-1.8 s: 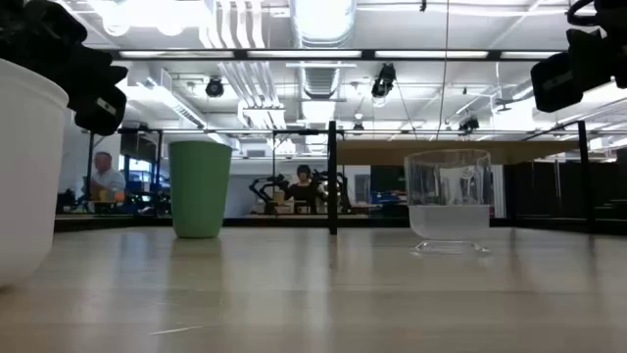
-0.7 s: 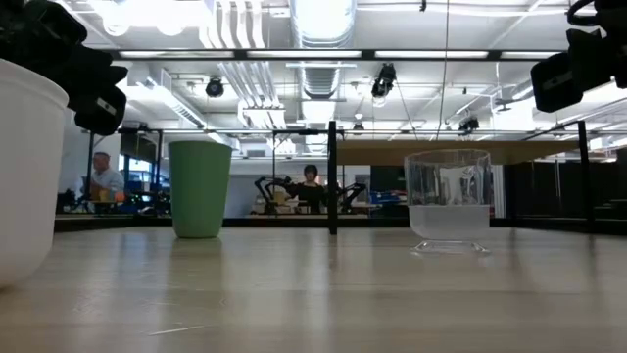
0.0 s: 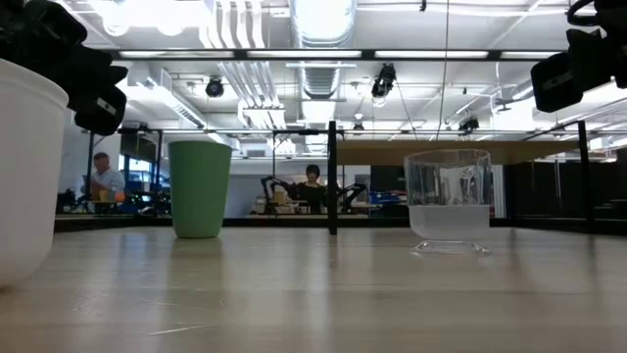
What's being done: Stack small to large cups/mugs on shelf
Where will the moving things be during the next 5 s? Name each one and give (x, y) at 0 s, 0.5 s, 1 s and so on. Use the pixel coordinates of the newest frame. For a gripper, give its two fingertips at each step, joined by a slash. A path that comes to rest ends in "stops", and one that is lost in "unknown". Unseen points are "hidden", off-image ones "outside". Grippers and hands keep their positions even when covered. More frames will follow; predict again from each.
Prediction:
robot's left gripper: (120, 83)/(109, 75) (120, 83)/(108, 75) (122, 83)/(111, 77) (127, 83)/(116, 79) (136, 26)/(127, 18) outside outside outside outside outside outside
robot's right gripper: (595, 23)/(573, 35) (595, 23)/(573, 35) (595, 23)/(573, 35) (526, 58)/(516, 67) outside/(525, 5) outside outside outside outside outside outside

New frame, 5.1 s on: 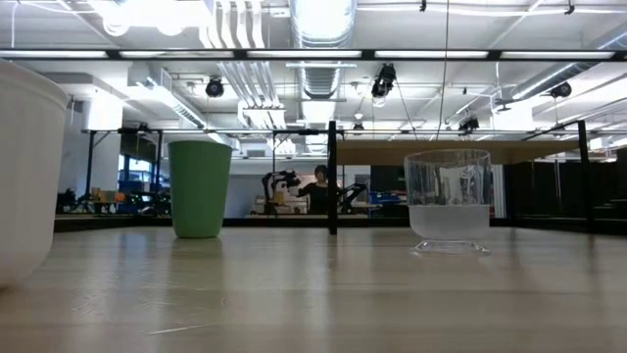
green cup: (199, 188) (199, 188) (199, 188) (199, 188) (199, 188) (199, 188) (201, 186) (207, 180) (212, 175) (255, 109) (311, 61)
robot's left gripper: outside outside (192, 13)/(190, 9) (199, 37)/(197, 33) (201, 44)/(200, 38) (174, 78)/(172, 73) (191, 128)/(185, 126) (197, 148)/(192, 146) (200, 157)/(200, 157) (249, 69)/(249, 69) (302, 34)/(302, 34)

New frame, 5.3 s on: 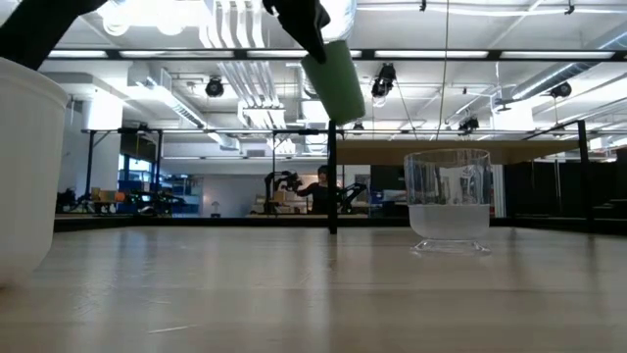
green cup: (335, 82) (347, 87) (356, 96) (358, 102) (356, 103) (353, 104) (346, 107) (358, 104) stops
robot's left gripper: (321, 60)/(321, 60) (339, 57)/(339, 57) (345, 83)/(345, 83) (346, 86)/(346, 86) (344, 84)/(344, 84) (343, 86)/(343, 86) (345, 85)/(344, 84) (352, 80)/(352, 80) stops
robot's right gripper: outside outside (434, 2)/(439, 7) (435, 16)/(440, 20) (423, 67)/(430, 69) (418, 99)/(425, 100) (415, 57)/(421, 60) (414, 63)/(420, 67) (399, 89)/(405, 91) (386, 89)/(391, 92) (381, 92)/(386, 96)

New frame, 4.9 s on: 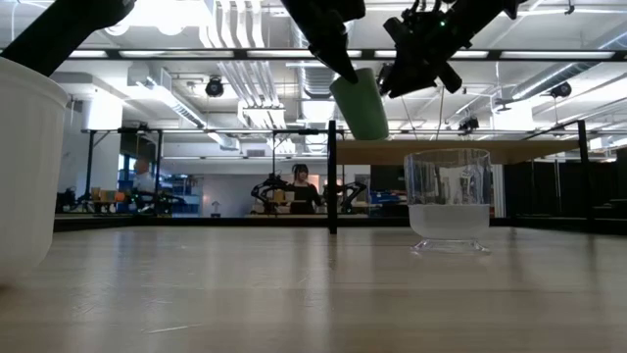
robot's left gripper: (354, 80)/(354, 79) (354, 80)/(354, 79) (363, 72)/(364, 72) (358, 72)/(359, 72) (338, 39)/(339, 38) outside outside outside outside (46, 16)/outside (50, 57)/(11, 39)
robot's right gripper: (382, 92)/(388, 96) (385, 107)/(390, 110) (387, 121)/(392, 125) (388, 115)/(393, 119) (408, 67)/(411, 76) (429, 14)/(428, 27) outside outside outside stops

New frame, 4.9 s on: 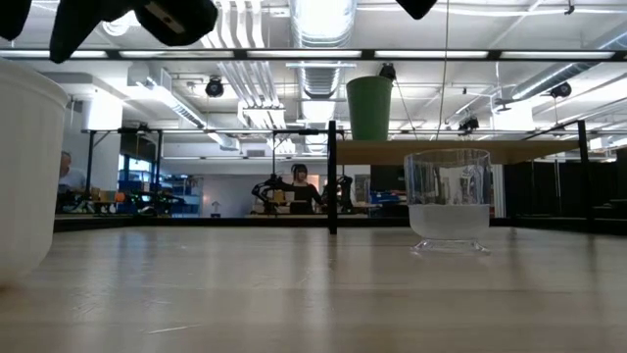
white mug: (20, 172) (20, 172) (23, 172) (109, 162) (196, 153) (282, 143) (287, 141) (295, 135) (298, 126) (301, 116) (302, 110)
robot's left gripper: (46, 57)/(8, 38) (62, 99)/(25, 88) (81, 116)/(50, 108) (181, 151)/(181, 151) (237, 170)/(237, 170) (259, 128)/(259, 128) (263, 125)/(263, 125) (274, 107)/(274, 107) (268, 107)/(268, 107) (276, 96)/(276, 96) (275, 96)/(275, 96)
robot's right gripper: outside outside outside outside (368, 25)/(372, 34) (332, 90)/(338, 97) (319, 84)/(324, 92) (322, 94)/(327, 101) (333, 74)/(336, 79) (334, 74)/(337, 79) (323, 24)/(326, 31)

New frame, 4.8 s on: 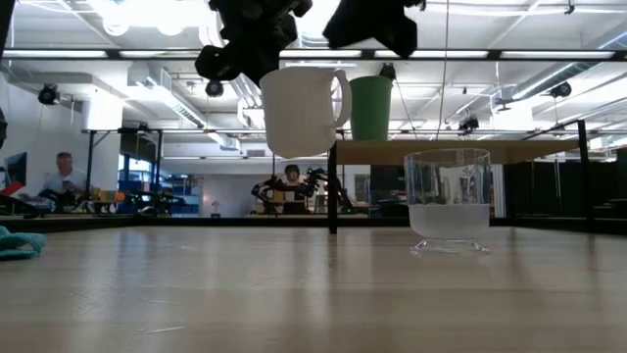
white mug: (302, 111) (302, 110) (307, 98) (317, 84) (319, 86) (318, 88) (322, 85) (338, 81) (353, 77) (393, 60) (445, 48)
robot's left gripper: (275, 96)/(275, 96) (275, 95)/(275, 95) (276, 89)/(276, 89) (292, 72)/(292, 72) (289, 76)/(290, 76) (289, 76)/(289, 76) (292, 69)/(292, 69) (294, 68)/(301, 60) (288, 47)/(296, 34) (272, 22)/(279, 8) (272, 21)/(278, 7)
robot's right gripper: (328, 40)/(330, 46) (338, 47)/(343, 58) (339, 54)/(350, 71) (342, 71)/(354, 84) (356, 84)/(362, 90) (357, 85)/(359, 87) (360, 87)/(362, 88) (358, 83)/(360, 84) (371, 89)/(373, 90) (423, 37)/(425, 39) (472, 38)/(474, 39)

